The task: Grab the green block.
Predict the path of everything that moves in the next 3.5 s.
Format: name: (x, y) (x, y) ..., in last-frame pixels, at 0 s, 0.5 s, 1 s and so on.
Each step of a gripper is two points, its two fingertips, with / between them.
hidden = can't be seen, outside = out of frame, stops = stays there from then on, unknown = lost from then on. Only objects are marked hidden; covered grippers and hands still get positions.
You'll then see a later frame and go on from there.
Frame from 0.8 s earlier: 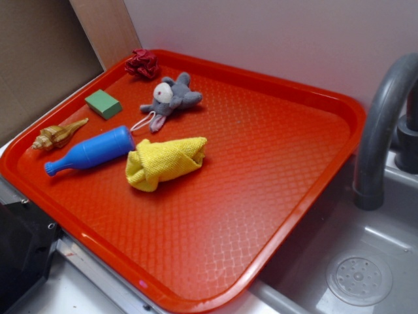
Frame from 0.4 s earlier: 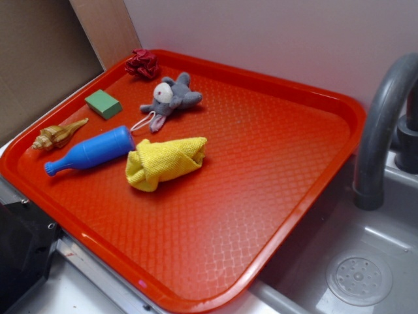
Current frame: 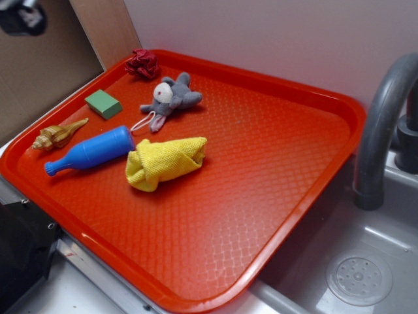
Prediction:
green block: (103, 104) (103, 104) (103, 104) (103, 104) (108, 101) (114, 93) (115, 65) (115, 43)
robot's right gripper: outside/(28, 25) (19, 40)/(69, 33) (52, 75)/(96, 67) (76, 100)/(117, 90) (93, 106)/(131, 96) (99, 106)/(126, 102) (108, 76)/(133, 84) (118, 31)/(140, 41)

